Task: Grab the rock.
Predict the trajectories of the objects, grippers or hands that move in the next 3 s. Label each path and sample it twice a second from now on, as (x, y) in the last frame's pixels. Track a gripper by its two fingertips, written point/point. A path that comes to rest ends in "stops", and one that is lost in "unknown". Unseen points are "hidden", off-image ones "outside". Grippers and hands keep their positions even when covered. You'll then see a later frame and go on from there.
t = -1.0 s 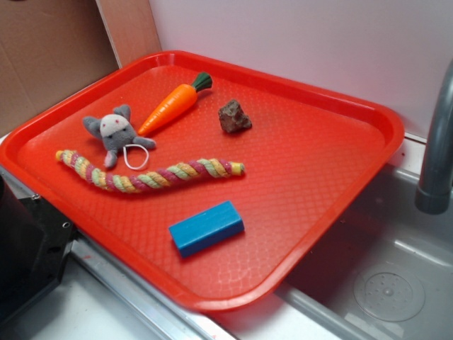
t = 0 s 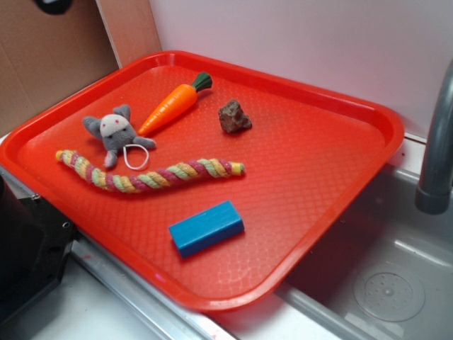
brown rock: (234, 118) (234, 118) (234, 118) (234, 118) (234, 118) hidden (185, 62)
robot's right gripper: outside/(67, 8) (139, 10)/(143, 37) (208, 58)/(202, 84) (232, 99)/(223, 125) (236, 119)/(230, 140) (227, 121)/(227, 138) (179, 65)/(199, 74)

